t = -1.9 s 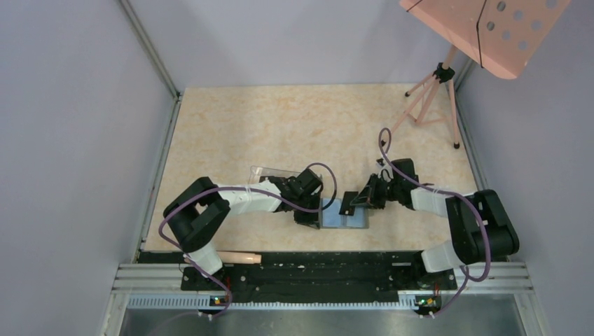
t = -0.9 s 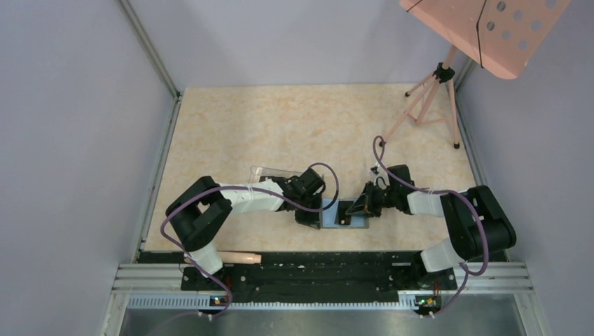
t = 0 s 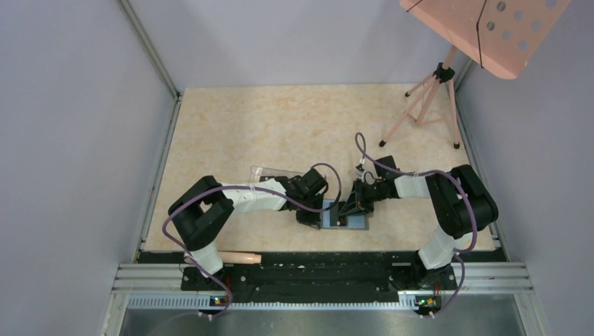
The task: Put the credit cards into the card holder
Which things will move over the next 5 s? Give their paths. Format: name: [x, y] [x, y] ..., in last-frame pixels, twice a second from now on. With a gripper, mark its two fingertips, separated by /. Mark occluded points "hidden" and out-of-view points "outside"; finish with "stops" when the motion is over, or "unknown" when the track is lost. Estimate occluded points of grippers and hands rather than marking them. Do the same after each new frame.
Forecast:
black credit card: [338, 213] [346, 213] [350, 214] [345, 216] [342, 218] [344, 217] [346, 216] [346, 215] [341, 215] [336, 216] [334, 216]
grey card holder with blue sleeves: [344, 214] [352, 214] [355, 214] [354, 214] [353, 214] [356, 214] [357, 215] [358, 215] [354, 216] [349, 217] [346, 219]
robot's left gripper: [319, 227]/[319, 227] [320, 228]/[320, 228] [325, 222]/[325, 222] [330, 220]/[330, 220] [328, 221]/[328, 221] [330, 221]/[330, 221] [324, 219]/[332, 217] [334, 213]/[341, 210] [337, 211]/[340, 210] [322, 205]/[322, 205] [314, 207]/[319, 207]
robot's right gripper: [340, 214]/[341, 215] [339, 211]/[350, 213] [341, 213]/[356, 213] [338, 214]/[345, 215] [332, 216]/[342, 217] [336, 217]/[352, 215] [344, 212]/[358, 211] [357, 214]/[358, 215] [348, 217]/[348, 217] [348, 213]/[350, 213] [346, 210]/[349, 210]

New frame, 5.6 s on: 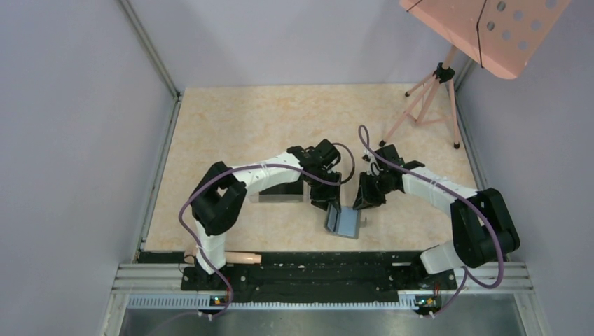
robot's left gripper: [330, 211]/[340, 211] [343, 215]/[355, 212] [354, 223]/[360, 221] [349, 224]/[352, 223] [354, 222]/[360, 220] [355, 224]/[362, 223] [354, 224]/[361, 222] [358, 220]/[364, 219] [363, 217]/[363, 217] [357, 217]/[361, 217] [355, 217]/[360, 217]

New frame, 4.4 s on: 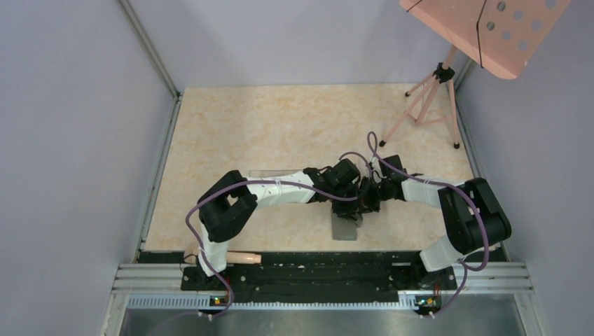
robot's left gripper: [357, 217]/[361, 217] [355, 217]/[360, 217] [354, 210]/[360, 209] [354, 214]/[360, 213] [356, 219]/[360, 219] [356, 217]/[356, 217] [351, 216]/[351, 216] [347, 217]/[347, 217] [349, 218]/[349, 218] stops

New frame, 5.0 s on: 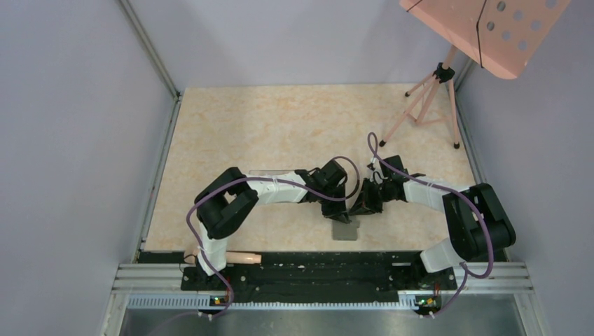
robot's left gripper: [349, 222]/[349, 222] [348, 222]/[348, 222] [348, 221]/[348, 221] [347, 221]/[347, 221] [347, 223]/[347, 223] [347, 224]/[347, 224] [348, 224]/[348, 224] [347, 224]/[347, 224] [347, 224]/[347, 224] [346, 225]/[346, 225] [335, 209]/[351, 206]
robot's right gripper: [350, 213]/[350, 213] [350, 213]/[350, 213] [350, 213]/[350, 214] [351, 214]/[351, 214] [351, 214]/[351, 214] [353, 213]/[353, 213] [356, 212]/[356, 212] [353, 220]/[353, 220] [352, 222]/[352, 222] [352, 222]/[352, 222] [351, 204]/[367, 206]

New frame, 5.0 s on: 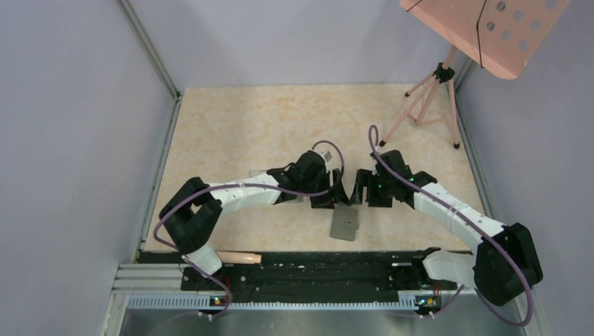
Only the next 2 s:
robot's left gripper: [335, 207]/[350, 204] [284, 176]/[296, 169] [223, 175]/[242, 168] [203, 183]/[224, 177] [204, 168]/[223, 164]
robot's right gripper: [351, 201]/[369, 204] [364, 180]/[384, 190] [385, 165]/[409, 173] [402, 170]/[429, 178] [399, 161]/[426, 166]

